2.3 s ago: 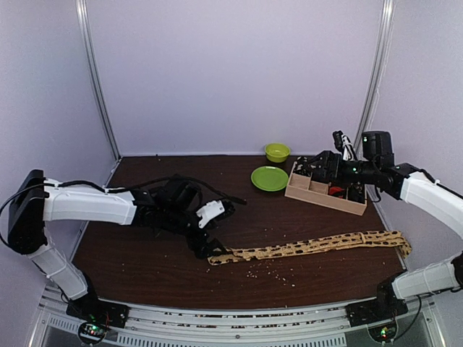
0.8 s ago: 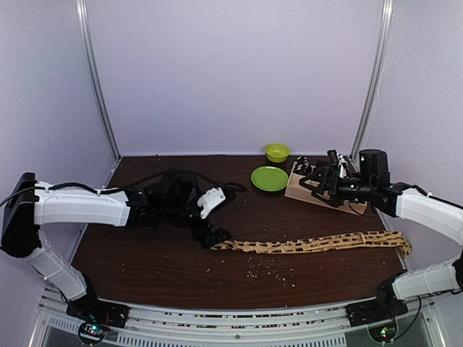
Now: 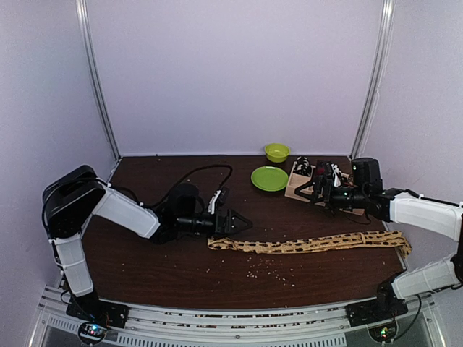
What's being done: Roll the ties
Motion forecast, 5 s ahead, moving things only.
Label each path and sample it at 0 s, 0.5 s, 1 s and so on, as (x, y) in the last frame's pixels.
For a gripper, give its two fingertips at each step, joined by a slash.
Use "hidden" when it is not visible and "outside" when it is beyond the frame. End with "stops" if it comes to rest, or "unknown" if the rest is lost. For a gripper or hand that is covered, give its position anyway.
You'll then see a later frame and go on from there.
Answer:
robot's left gripper: (240, 231)/(251, 225) (234, 237)/(240, 229) (228, 227)/(238, 220) (201, 214)/(217, 226) (204, 232)/(212, 235) (205, 238)/(212, 239) (205, 238)/(211, 238) (207, 240)/(211, 240) (210, 237)/(211, 237) (220, 233)/(221, 233) (224, 229)/(224, 229)
robot's right gripper: (295, 191)/(308, 204) (295, 192)/(307, 205) (294, 194)/(307, 206) (266, 208)/(278, 215) (238, 230)/(245, 232) (232, 241)/(232, 242) (234, 244)/(234, 244) (232, 237)/(232, 238) (234, 244)/(234, 244) (225, 247)/(225, 247) (233, 240)/(237, 242)

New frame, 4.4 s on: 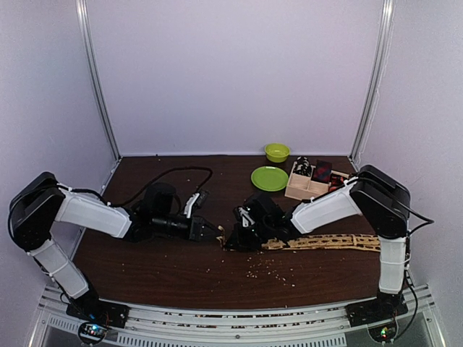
robot's left gripper: (220, 233)/(220, 233) (223, 230)/(223, 230) (235, 230)/(236, 230) (240, 238)/(244, 238) (245, 240)/(248, 239) (247, 241)/(250, 241) (242, 240)/(249, 241) (225, 226)/(234, 242) (235, 232)/(240, 252) (242, 243)/(243, 252) (240, 248)/(241, 254)
robot's right gripper: (226, 246)/(226, 246) (230, 244)/(233, 244) (243, 235)/(248, 237) (252, 231)/(261, 236) (249, 229)/(257, 234) (253, 239)/(260, 241) (257, 240)/(258, 241) (250, 240)/(250, 240) (250, 243)/(251, 244) stops

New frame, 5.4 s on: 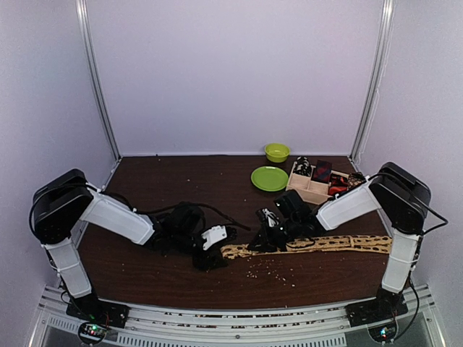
robot's left gripper: (223, 249)/(226, 265) (221, 249)/(225, 263) (229, 249)/(232, 256) (247, 242)/(250, 250) (246, 248)/(248, 255) (246, 249)/(248, 256) (246, 249)/(248, 256) (246, 249)/(248, 256) (236, 241)/(242, 262) (233, 223)/(244, 246) (242, 242)/(248, 263)
robot's right gripper: (249, 249)/(249, 249) (249, 249)/(249, 249) (249, 249)/(249, 249) (248, 249)/(249, 249) (251, 249)/(252, 250) (255, 241)/(261, 244) (248, 238)/(255, 243) (247, 244)/(252, 247) (251, 249)/(252, 250) stops

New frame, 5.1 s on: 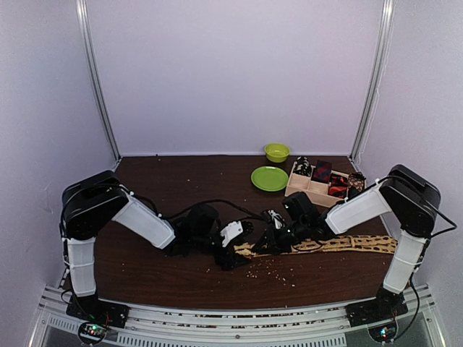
robot's left gripper: (244, 243)/(250, 262) (251, 252)/(251, 259) (245, 251)/(247, 266) (238, 251)/(241, 264) (250, 246)/(252, 254) (258, 245)/(260, 254) (256, 248)/(257, 255) (256, 249)/(256, 256) (256, 249)/(256, 256) (256, 249)/(256, 256) (240, 241)/(245, 266)
robot's right gripper: (253, 250)/(254, 250) (253, 251)/(256, 252) (256, 251)/(256, 251) (257, 252)/(257, 252) (256, 253)/(257, 253) (257, 252)/(257, 252) (261, 248)/(263, 249) (253, 241)/(258, 244) (254, 243)/(259, 245) stops

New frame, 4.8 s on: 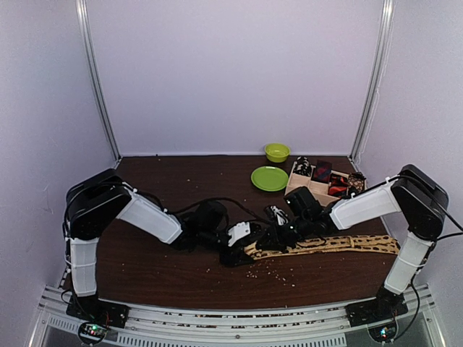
robot's left gripper: (251, 245)/(253, 262) (239, 217)/(249, 242) (249, 243)/(256, 267) (257, 248)/(260, 259) (252, 253)/(253, 261) (239, 248)/(243, 265) (242, 253)/(245, 261) (242, 252)/(245, 262) (248, 251)/(251, 261) (258, 249)/(261, 259) (259, 251)/(261, 260)
robot's right gripper: (257, 247)/(258, 248) (257, 249)/(258, 249) (257, 248)/(258, 249) (256, 249)/(257, 249) (252, 252)/(252, 252) (254, 253)/(254, 253) (253, 253)/(256, 254) (257, 252)/(258, 252) (259, 254)/(259, 254) (259, 254)/(260, 254) (261, 253)/(265, 254)

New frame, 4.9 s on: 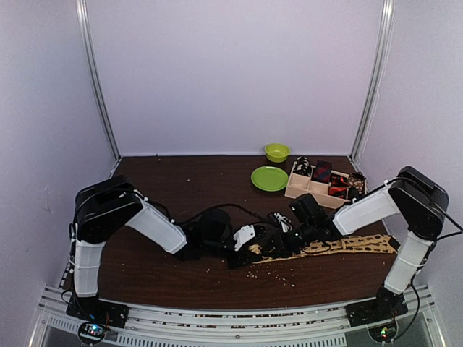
robot's left gripper: (259, 251)/(261, 260) (258, 252)/(260, 260) (258, 252)/(260, 260) (258, 252)/(259, 260) (258, 252)/(259, 260) (256, 250)/(259, 262) (249, 247)/(254, 265) (262, 246)/(266, 260) (262, 253)/(263, 262) (261, 254)/(263, 263) (252, 251)/(256, 265)
robot's right gripper: (261, 253)/(264, 254) (255, 248)/(260, 251) (253, 248)/(259, 251) (254, 251)/(257, 252) (253, 249)/(258, 252) (257, 252)/(257, 253) (266, 253)/(267, 253) (269, 253)/(269, 253) (269, 250)/(274, 253) (266, 251)/(266, 251) (267, 254)/(267, 254)

